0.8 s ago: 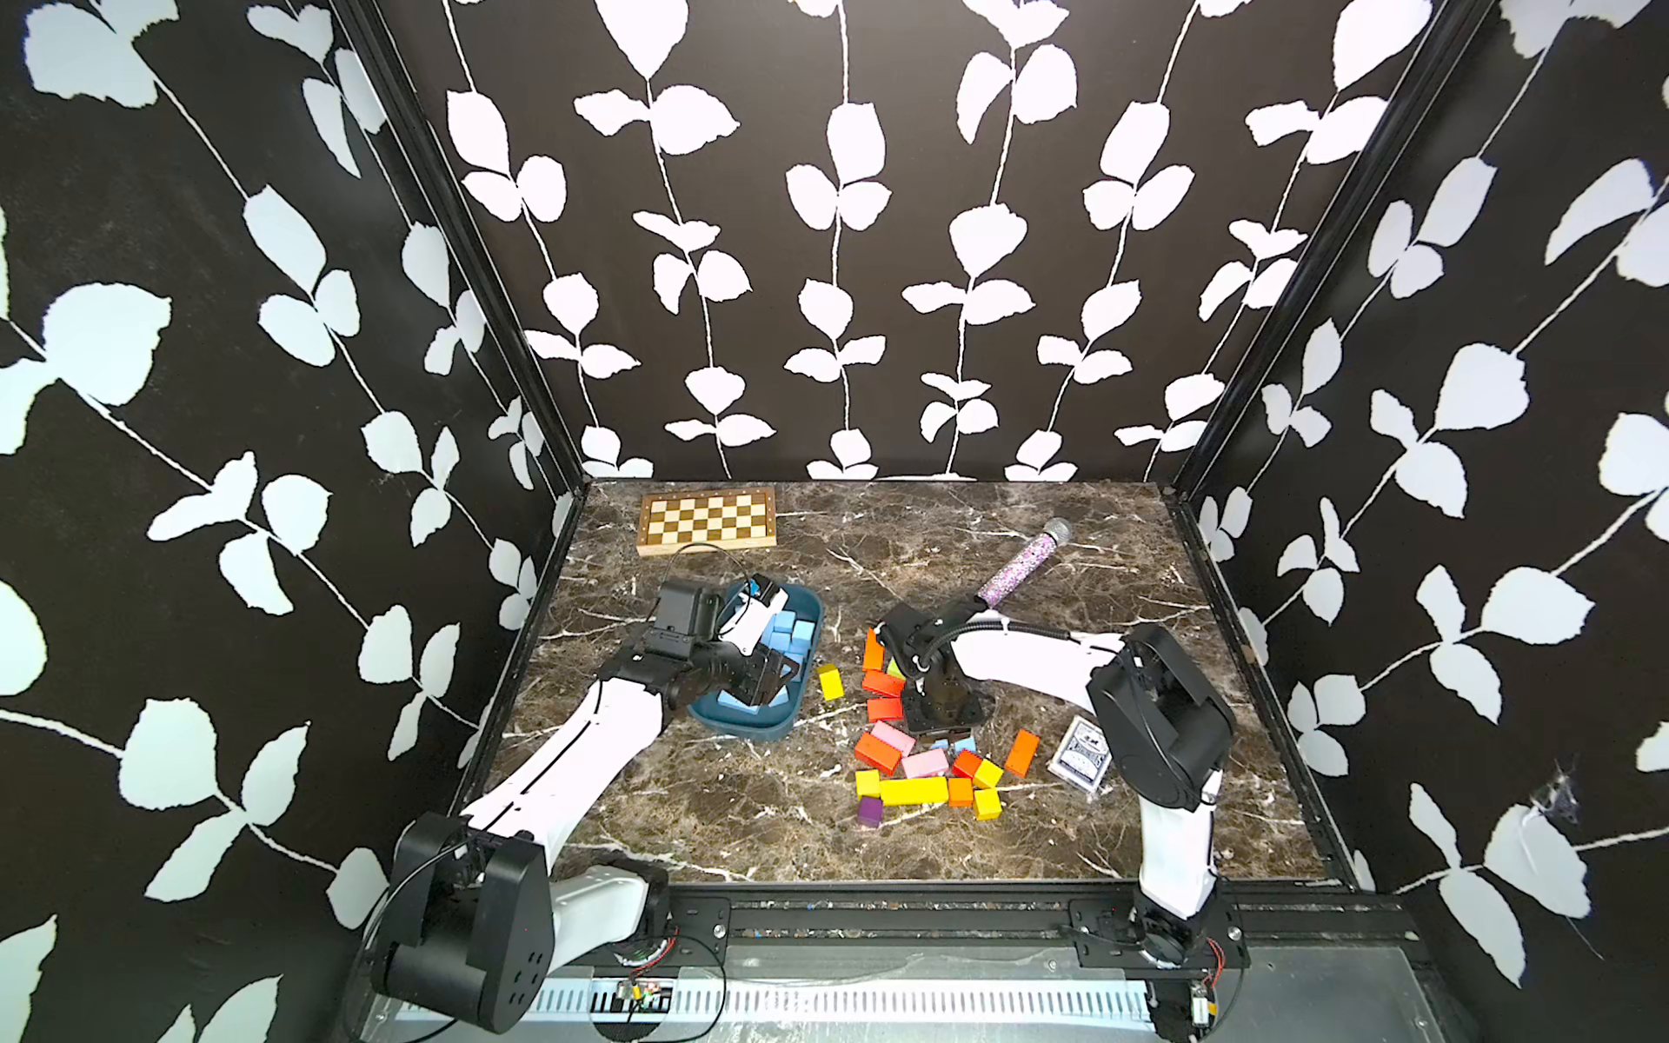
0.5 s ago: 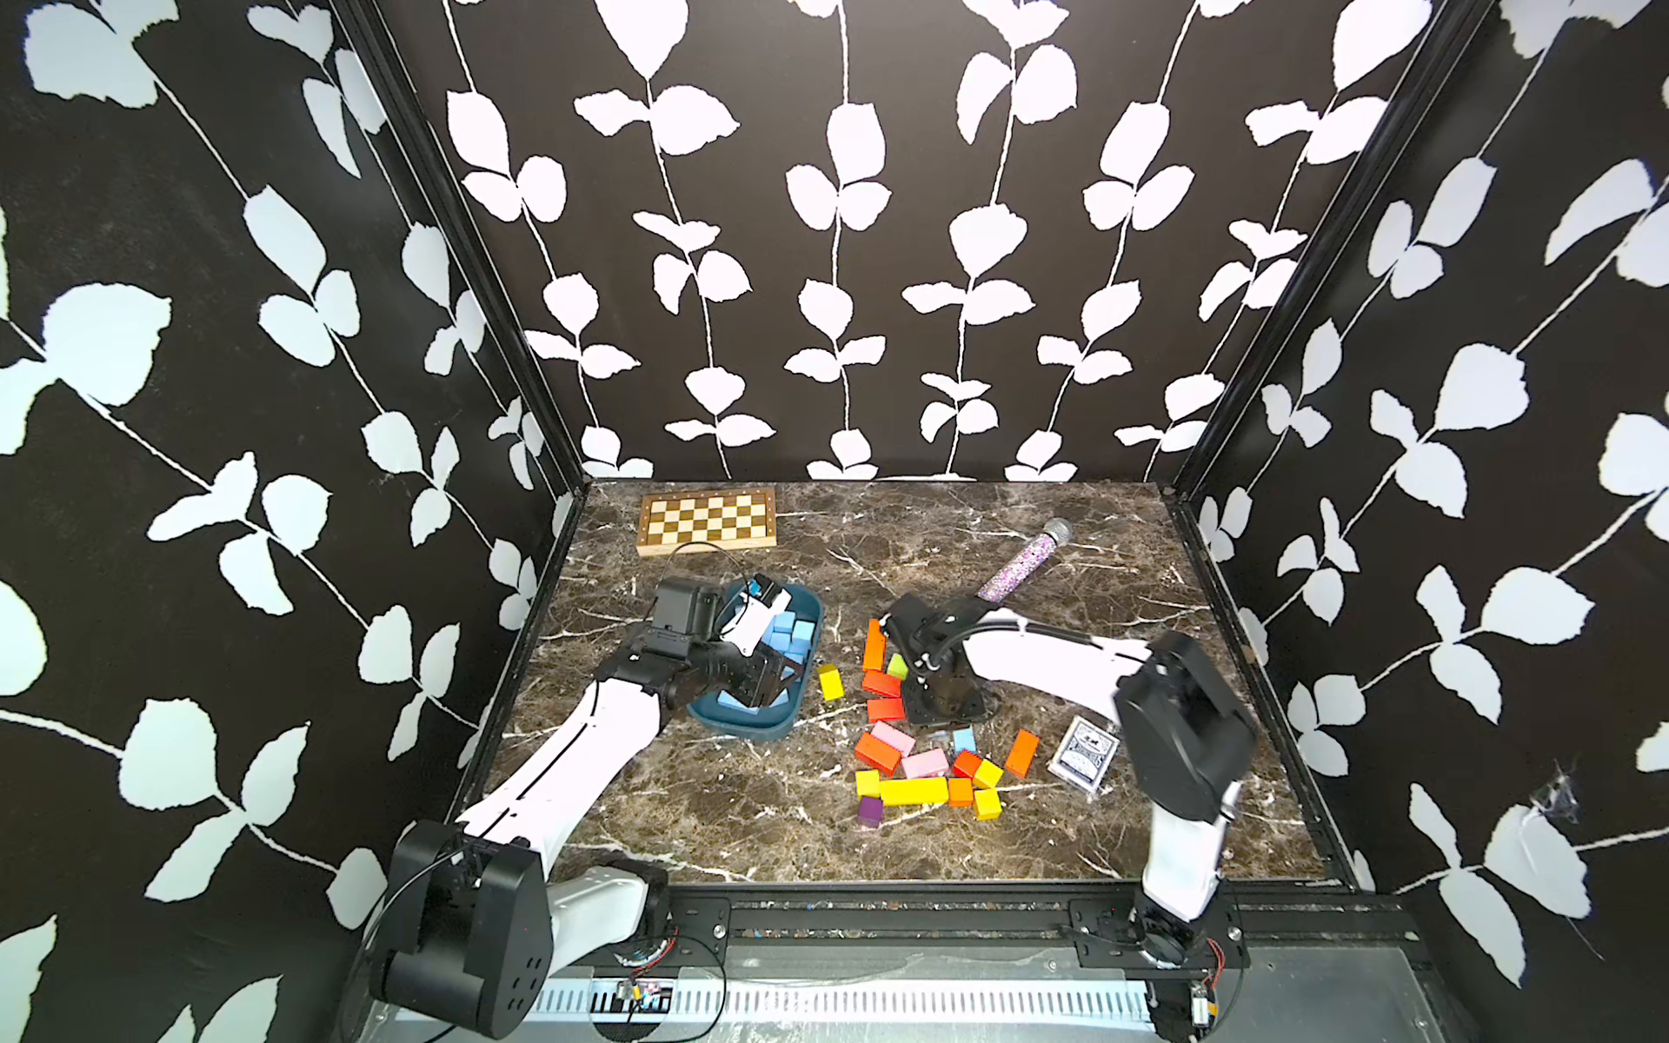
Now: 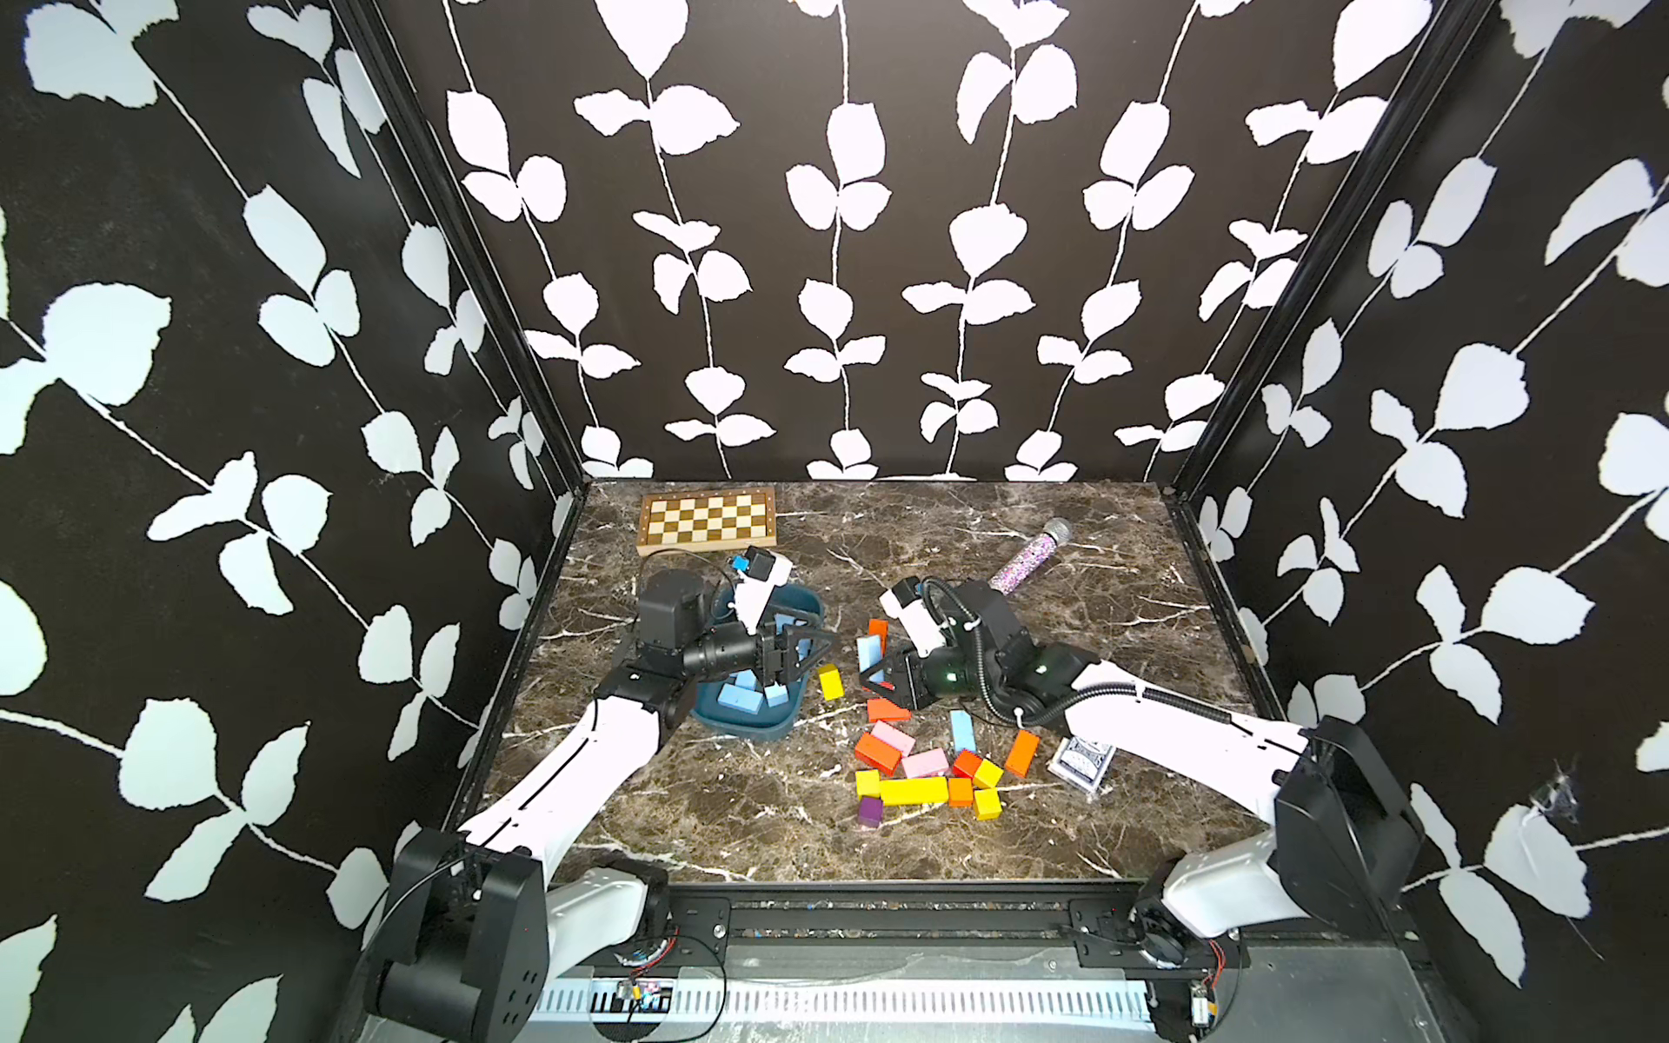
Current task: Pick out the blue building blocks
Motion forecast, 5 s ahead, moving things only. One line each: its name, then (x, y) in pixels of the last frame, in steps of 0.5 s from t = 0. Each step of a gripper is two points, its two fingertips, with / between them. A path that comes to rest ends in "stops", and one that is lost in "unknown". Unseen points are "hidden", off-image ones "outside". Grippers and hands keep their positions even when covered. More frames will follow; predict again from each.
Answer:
light blue block: (871, 657) (840, 631) (836, 628) (811, 623) hidden hidden hidden (751, 675) hidden hidden hidden
robot's left gripper: (818, 620)/(836, 637) (836, 620)/(846, 639) (842, 626)/(846, 636) (802, 618)/(812, 631) (753, 652)/(760, 667) (744, 662)/(758, 668) (739, 660)/(757, 665) (736, 657)/(761, 664) (775, 655)/(803, 664) stops
robot's right gripper: (863, 679)/(873, 675) (836, 663)/(840, 655) (836, 660)/(844, 646) (859, 653)/(875, 648) (869, 669)/(887, 667) (872, 670)/(891, 669) (874, 669)/(892, 669) (887, 681)/(908, 682) (947, 703)/(977, 705) (955, 736)/(986, 736) (948, 734)/(969, 733)

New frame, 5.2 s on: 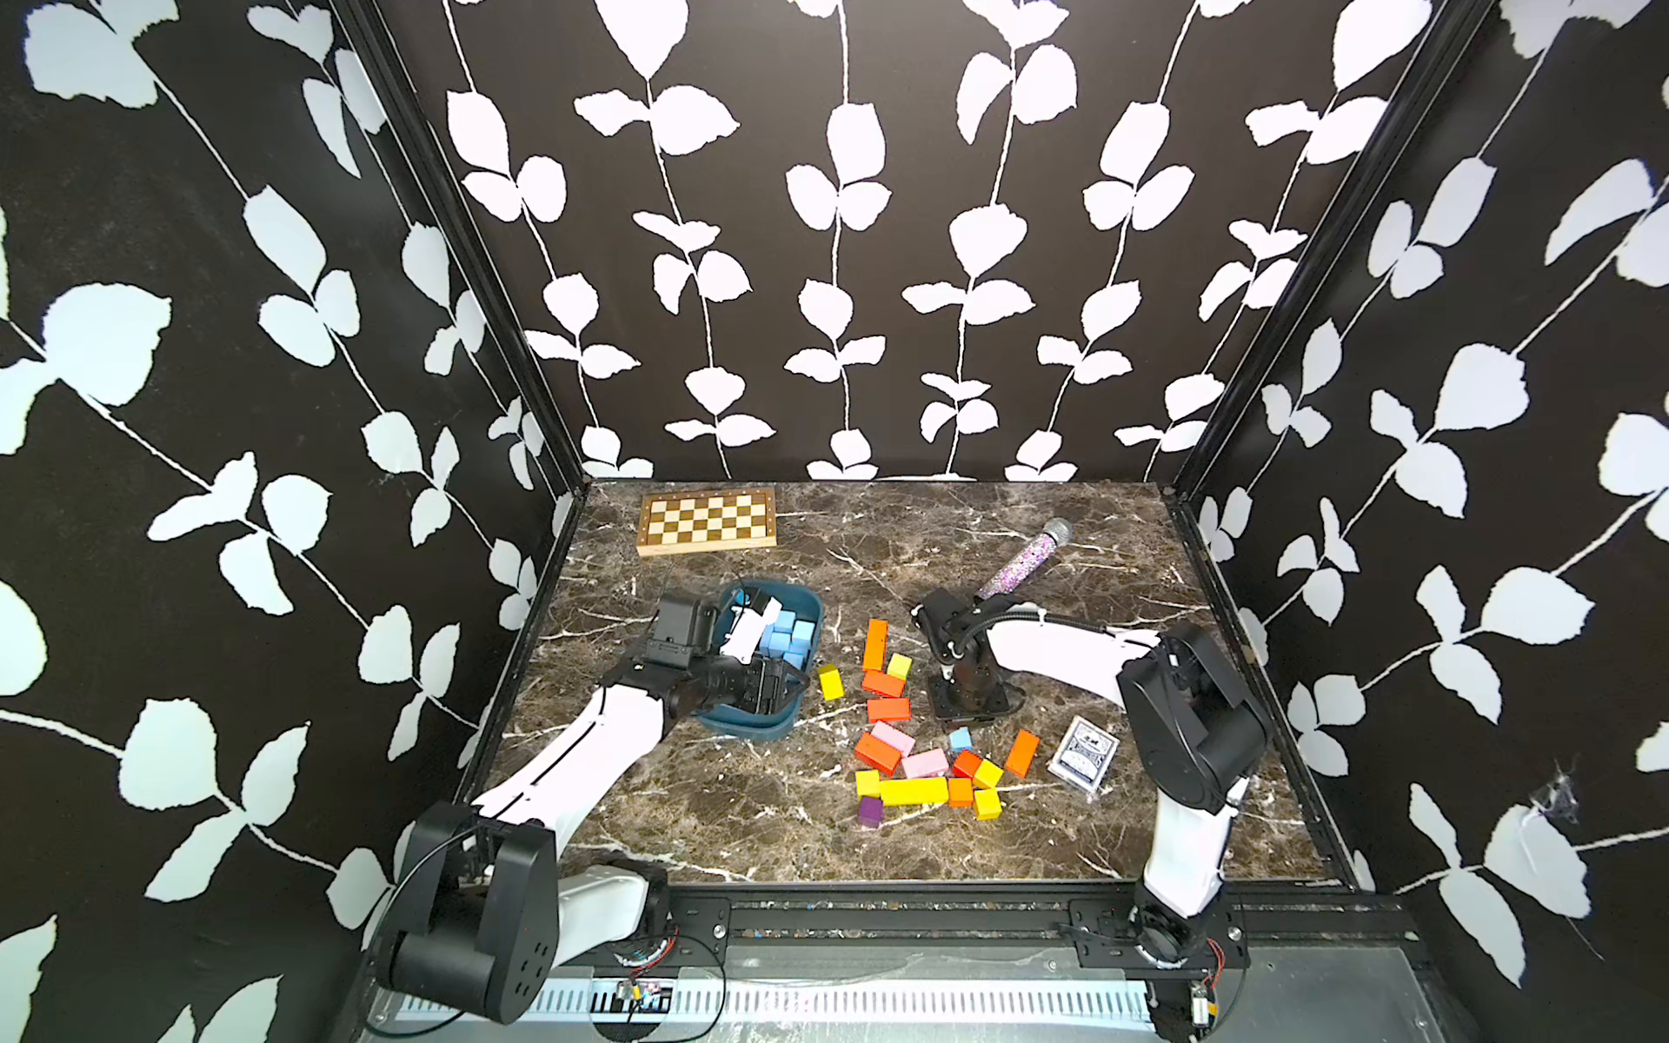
light blue block: (960, 730) (911, 679) (863, 629) (848, 620) (840, 631) hidden hidden hidden (743, 665) stops
robot's left gripper: (779, 674)/(807, 681) (818, 651)/(836, 655) (851, 649)/(860, 657) (854, 639)/(860, 644) (846, 653)/(853, 655) (771, 660)/(786, 664) (751, 673)/(766, 677) (719, 642)/(768, 657) (650, 627)/(716, 642) (647, 630)/(709, 637) (651, 614)/(711, 617)
robot's right gripper: (947, 728)/(961, 727) (888, 649)/(898, 649) (849, 621)/(854, 621) (846, 627)/(849, 626) (865, 629)/(877, 631) (899, 639)/(919, 642) (909, 652)/(931, 656) (944, 642)/(993, 651) (1049, 609)/(1116, 614) (1080, 624)/(1145, 628) (1093, 634)/(1157, 641)

